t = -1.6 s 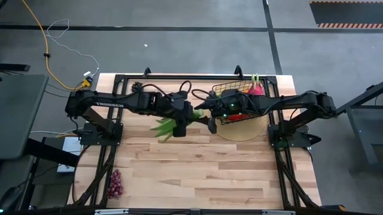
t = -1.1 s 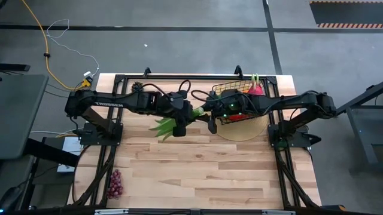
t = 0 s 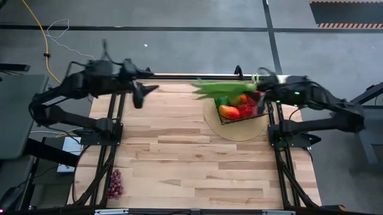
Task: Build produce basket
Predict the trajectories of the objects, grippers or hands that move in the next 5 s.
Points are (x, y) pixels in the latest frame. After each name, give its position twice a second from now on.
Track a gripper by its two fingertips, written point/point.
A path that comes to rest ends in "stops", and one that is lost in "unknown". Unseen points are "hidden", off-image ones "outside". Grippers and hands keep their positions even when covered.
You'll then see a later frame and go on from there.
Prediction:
corn in green husk: (226, 89) (228, 91) (231, 92) (232, 95) (231, 98) stops
dark blue grapes: (138, 93) (138, 93) (138, 93) (138, 93) (138, 93) (138, 93) (138, 93) (138, 93) (138, 93) (142, 91) (148, 90)
robot's left gripper: (156, 76)/(160, 87) (146, 67)/(150, 78) (154, 72)/(157, 82) (156, 73)/(160, 84) (155, 74)/(159, 84) (166, 84)/(167, 94) (143, 79)/(153, 81) (135, 83)/(145, 82) (133, 87)/(143, 85) (135, 92)/(143, 89) (146, 95)/(154, 91)
robot's right gripper: (241, 93)/(243, 88) (249, 96)/(251, 94) (250, 101)/(253, 100) (249, 107)/(254, 105) (255, 93)/(260, 89) (236, 91)/(236, 82) (225, 93)/(226, 85) stops

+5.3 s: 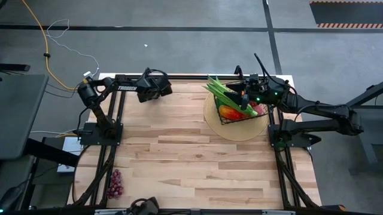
dark blue grapes: (152, 90) (156, 86) (166, 82) (184, 82) (207, 91) (233, 108) (224, 115) stops
robot's left gripper: (154, 95)/(160, 93) (156, 90)/(156, 90) (159, 83)/(160, 83) (176, 85)/(177, 85) (204, 93)/(205, 94) (229, 109)/(230, 110) (224, 109)/(227, 113) (212, 80)/(218, 88) (182, 86)/(185, 96) (167, 90)/(166, 101) (168, 95)/(166, 105)
robot's right gripper: (224, 93)/(226, 86) (223, 94)/(225, 87) (224, 94)/(225, 87) (234, 83)/(232, 74) (250, 75)/(245, 64) (249, 75)/(244, 65) (245, 76)/(241, 67) (244, 77)/(240, 68) (240, 81)/(236, 72) (238, 84)/(234, 74) (229, 109)/(224, 96)

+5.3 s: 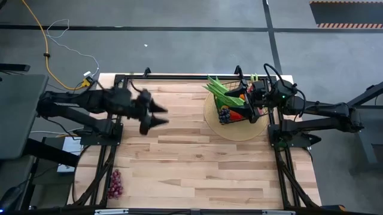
red grapes: (115, 185) (115, 185) (115, 185) (115, 185) (118, 182) (146, 161) (184, 119) (211, 92) (226, 95) stops
robot's left gripper: (168, 110)/(169, 119) (129, 157)/(136, 168) (111, 179)/(120, 189) (111, 180)/(120, 190) (114, 179)/(119, 184) (145, 161)/(146, 162) (183, 115)/(184, 117) (208, 82)/(209, 83) (229, 95)/(230, 97) (226, 91)/(229, 97) (205, 75)/(210, 86)
robot's right gripper: (228, 107)/(224, 95) (228, 108)/(224, 96) (227, 109)/(223, 97) (227, 108)/(223, 97) (227, 109)/(223, 97) (226, 108)/(223, 96) (225, 101)/(224, 90) (230, 95)/(228, 83) stops

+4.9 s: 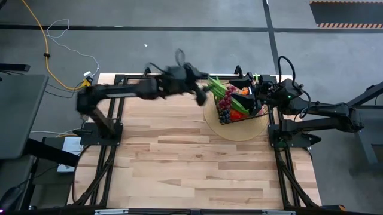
robot's left gripper: (212, 77)/(217, 88) (176, 92)/(175, 105) (154, 98)/(154, 108) (142, 106)/(142, 106) (138, 111)/(138, 111) (148, 118)/(148, 118) stops
robot's right gripper: (231, 94)/(229, 82) (231, 95)/(228, 83) (230, 95)/(228, 84) (228, 97)/(226, 86) (229, 96)/(226, 86) (227, 97)/(225, 89) (234, 114)/(231, 106) (245, 114)/(245, 113) (244, 117)/(244, 117) (240, 123)/(240, 123) (240, 123)/(240, 123)

